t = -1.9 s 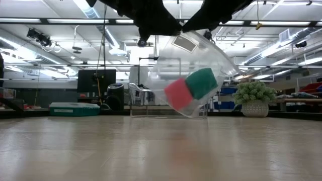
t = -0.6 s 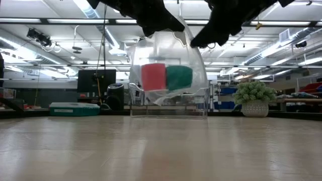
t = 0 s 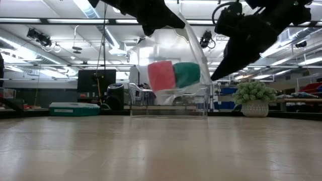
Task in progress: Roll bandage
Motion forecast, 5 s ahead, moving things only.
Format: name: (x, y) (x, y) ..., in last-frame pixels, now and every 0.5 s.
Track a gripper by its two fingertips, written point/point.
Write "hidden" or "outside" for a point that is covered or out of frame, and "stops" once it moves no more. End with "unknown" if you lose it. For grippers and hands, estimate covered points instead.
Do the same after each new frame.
clear zip bag: (171, 62) (185, 63) (185, 64) (183, 63) (180, 62) (176, 60) (178, 53) (179, 66) (177, 91) (176, 98) (174, 101)
pink bandage roll: (162, 76) (180, 85) (177, 86) (176, 85) (172, 84) (166, 81) (166, 72) (172, 80) (173, 101) (176, 106) (177, 107)
green bandage roll: (186, 74) (201, 74) (200, 76) (198, 75) (194, 74) (188, 73) (186, 64) (188, 72) (187, 94) (188, 98) (184, 99)
robot's left gripper: (184, 26)/(184, 26) (183, 28)/(183, 28) (182, 29)/(182, 29) (182, 30)/(182, 30) (177, 26)/(177, 26) (176, 23)/(176, 23) (173, 24)/(173, 24) (176, 31)/(176, 31) (172, 74)/(172, 73) (168, 89)/(171, 85) (158, 80)/(160, 80)
robot's right gripper: (212, 79)/(212, 79) (214, 55)/(213, 57) (210, 39)/(209, 40) (206, 57)/(206, 57) (214, 65)/(214, 65) (222, 71)/(222, 71) (225, 37)/(224, 39) (213, 31)/(213, 33) (209, 36)/(209, 37) (207, 43)/(208, 43) (202, 43)/(203, 44)

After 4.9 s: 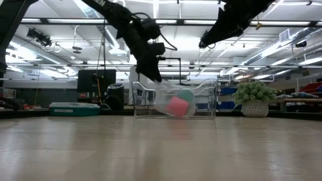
clear zip bag: (175, 100) (172, 104) (172, 104) (172, 105) (175, 108) stops
green bandage roll: (185, 98) (181, 101) (181, 101) (181, 103) (184, 107) stops
robot's left gripper: (159, 85)/(162, 83) (154, 75)/(155, 75) (157, 45)/(156, 43) (140, 45)/(140, 43) (137, 40)/(136, 38) (136, 31)/(135, 28) (107, 32)/(106, 29) (93, 40)/(90, 37) (78, 53)/(73, 51) (74, 60)/(69, 58) (74, 63)/(70, 61)
robot's right gripper: (203, 43)/(204, 44) (189, 48)/(190, 49) (172, 69)/(173, 70) (170, 102)/(170, 102) (171, 108)/(171, 108) (167, 56)/(167, 56) (214, 29)/(214, 29) (240, 33)/(240, 33) outside outside (321, 12)/(320, 12)

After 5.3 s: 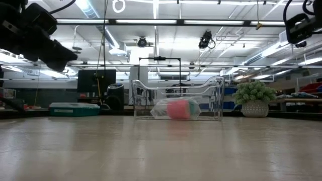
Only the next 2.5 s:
robot's left gripper: (76, 58)/(72, 55) (80, 38)/(77, 34) (83, 41)/(80, 37) (83, 42)/(80, 38) (83, 44)/(80, 41) (83, 42)/(80, 38)
robot's right gripper: outside outside outside outside (268, 36)/(268, 36) (267, 34)/(267, 34)

